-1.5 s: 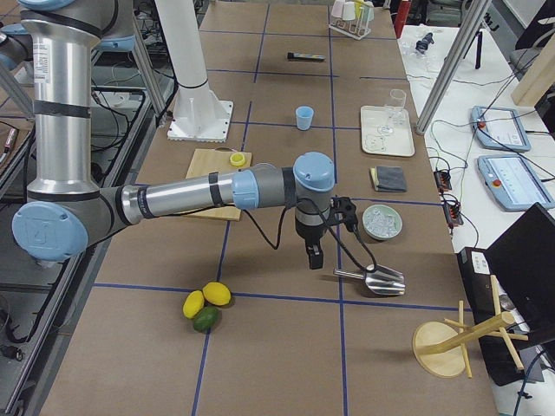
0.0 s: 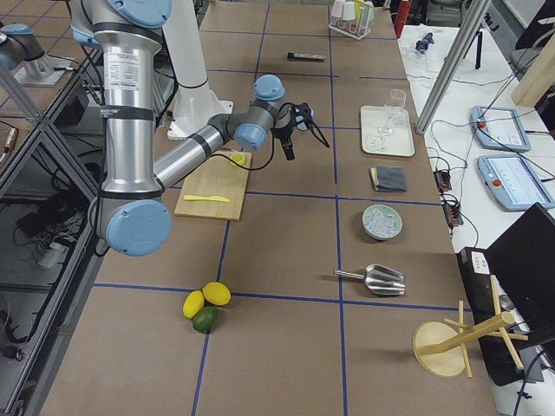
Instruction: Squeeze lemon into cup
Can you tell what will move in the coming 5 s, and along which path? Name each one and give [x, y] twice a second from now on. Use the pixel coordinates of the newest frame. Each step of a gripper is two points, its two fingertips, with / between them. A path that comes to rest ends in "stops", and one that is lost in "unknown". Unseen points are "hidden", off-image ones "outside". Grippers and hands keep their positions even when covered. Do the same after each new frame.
robot's right gripper: [289, 140]/[295, 161] [264, 131]/[267, 147] [246, 133]/[247, 147] [241, 142]/[243, 157] [238, 146]/[240, 161] [237, 151]/[238, 164] [236, 155]/[238, 168] stops

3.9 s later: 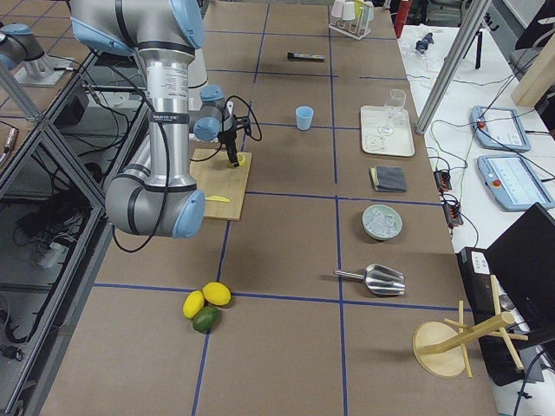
yellow lemon slice: [238, 158] [239, 158] [239, 158] [239, 158] [240, 156] [240, 154] [246, 145] [255, 132] [266, 120] [288, 113] [300, 108]
robot's right gripper: [236, 155]/[237, 167] [236, 155]/[237, 166] [235, 156]/[237, 167] [235, 156]/[237, 166] [236, 156]/[237, 165] [236, 154]/[237, 163] [238, 147]/[239, 157] [244, 138]/[245, 147] [261, 118]/[261, 127] [282, 112]/[283, 121] [296, 105]/[296, 113]

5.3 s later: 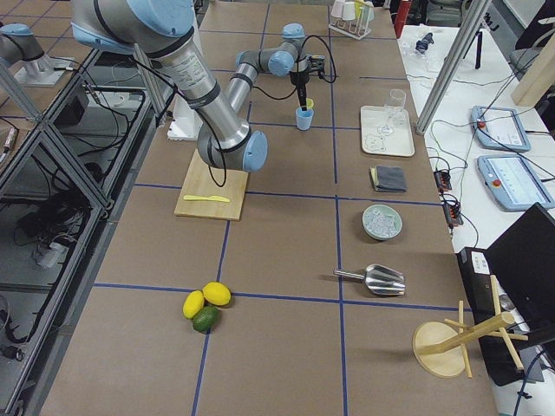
robot's left gripper: outside outside outside outside [324, 3]/[321, 9] [315, 32]/[315, 38] [315, 45]/[315, 49] [319, 49]/[317, 54] stops
robot's right gripper: [303, 103]/[304, 111] [305, 105]/[306, 112] [304, 103]/[305, 113] [307, 106]/[310, 119] [319, 136]/[326, 151] [319, 158]/[325, 175] [319, 162]/[326, 180] stops

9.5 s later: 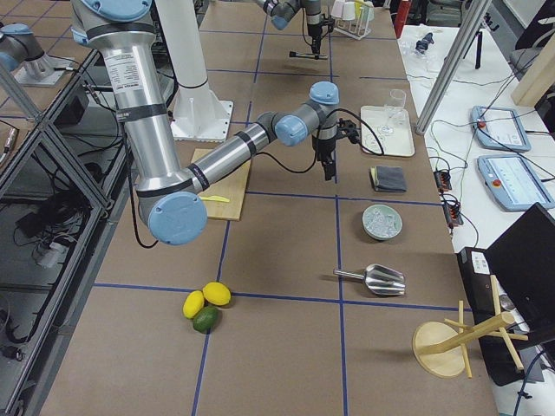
steel muddler with black tip: [308, 55] [306, 59] [303, 63] [301, 67] [298, 71] [296, 75] [302, 81] [307, 86] [309, 92] stops
robot's left gripper: [321, 56]/[320, 58] [330, 48]/[327, 50] [329, 38]/[325, 39] [309, 62]/[303, 62] [295, 71]/[288, 71] [308, 65]/[301, 66] [312, 76]/[306, 78] [315, 79]/[308, 81] [317, 85]/[311, 86] [316, 92]/[311, 94] [316, 93]/[311, 95]
robot's right gripper: [320, 162]/[328, 180] [325, 182]/[338, 200] [309, 226]/[321, 251] [276, 257]/[284, 288] [269, 264]/[273, 296] [272, 263]/[276, 295] [273, 263]/[278, 294] [274, 262]/[279, 294] [277, 263]/[283, 294] [279, 263]/[285, 295] [282, 263]/[288, 295]

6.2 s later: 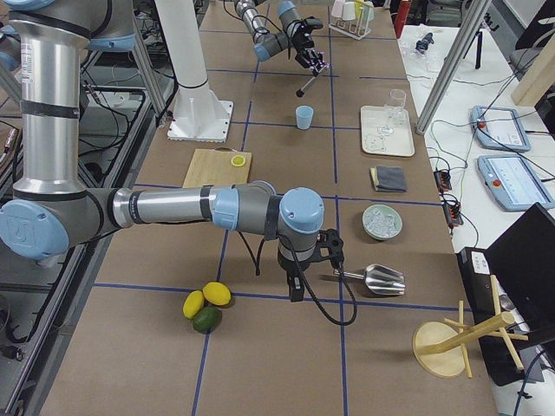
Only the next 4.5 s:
steel muddler with black tip: [312, 80] [306, 70] [299, 60] [296, 56] [297, 59] [299, 62] stops
robot's left gripper: [324, 72]/[319, 72] [317, 58]/[313, 58] [306, 55]/[305, 56] [308, 59]/[308, 61] [311, 63]/[310, 65] [308, 66]/[308, 68] [309, 62]/[307, 69] [314, 52]/[310, 60] [328, 9]/[323, 19] outside
robot's right gripper: [289, 266]/[294, 298] [294, 282]/[296, 315] [300, 280]/[302, 312] stops

